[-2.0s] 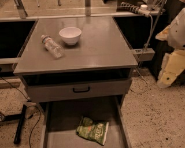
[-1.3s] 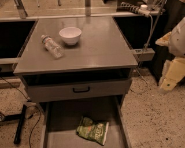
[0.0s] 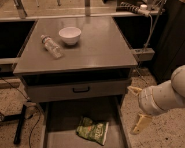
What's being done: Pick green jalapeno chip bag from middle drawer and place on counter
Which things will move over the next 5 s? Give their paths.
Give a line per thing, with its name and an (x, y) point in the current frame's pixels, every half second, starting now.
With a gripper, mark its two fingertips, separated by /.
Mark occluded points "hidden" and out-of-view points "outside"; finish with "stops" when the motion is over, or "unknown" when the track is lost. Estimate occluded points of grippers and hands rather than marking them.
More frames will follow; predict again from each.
robot gripper with yellow fingers: (128, 88)/(133, 133) (127, 91)/(131, 135) (123, 99)/(125, 139) (119, 105)/(120, 142) (116, 108)/(117, 144) (112, 110)/(113, 145) (103, 114)/(104, 147) (98, 116)/(99, 147) (95, 116)/(95, 147) (94, 118)/(94, 147) (94, 119)/(93, 146)

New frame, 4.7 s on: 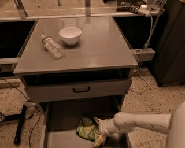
green jalapeno chip bag: (92, 130) (92, 130) (92, 131) (92, 132) (92, 132) (92, 131) (93, 130) (97, 124) (103, 116) (106, 110) (110, 104)
robot gripper with yellow fingers: (94, 117)/(94, 147) (93, 120)/(93, 145) (92, 123)/(92, 140) (91, 127)/(91, 135) (91, 129)/(91, 134) (92, 128)/(92, 134) (93, 127)/(93, 133) (97, 121)/(97, 127) (104, 114)/(104, 120) (107, 107)/(108, 113) (111, 100)/(111, 106)

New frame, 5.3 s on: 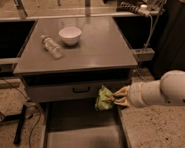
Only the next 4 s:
green jalapeno chip bag: (112, 99) (110, 82) (109, 71) (107, 64) (104, 50) (100, 46) (99, 45) (99, 46) (101, 49)
robot gripper with yellow fingers: (113, 95)/(114, 102) (112, 75)/(113, 83) (111, 64)/(112, 72) (109, 57)/(110, 65) (107, 44)/(106, 50) (104, 40)/(102, 46) (103, 39)/(101, 45) (102, 38)/(100, 46) (103, 36)/(98, 50)

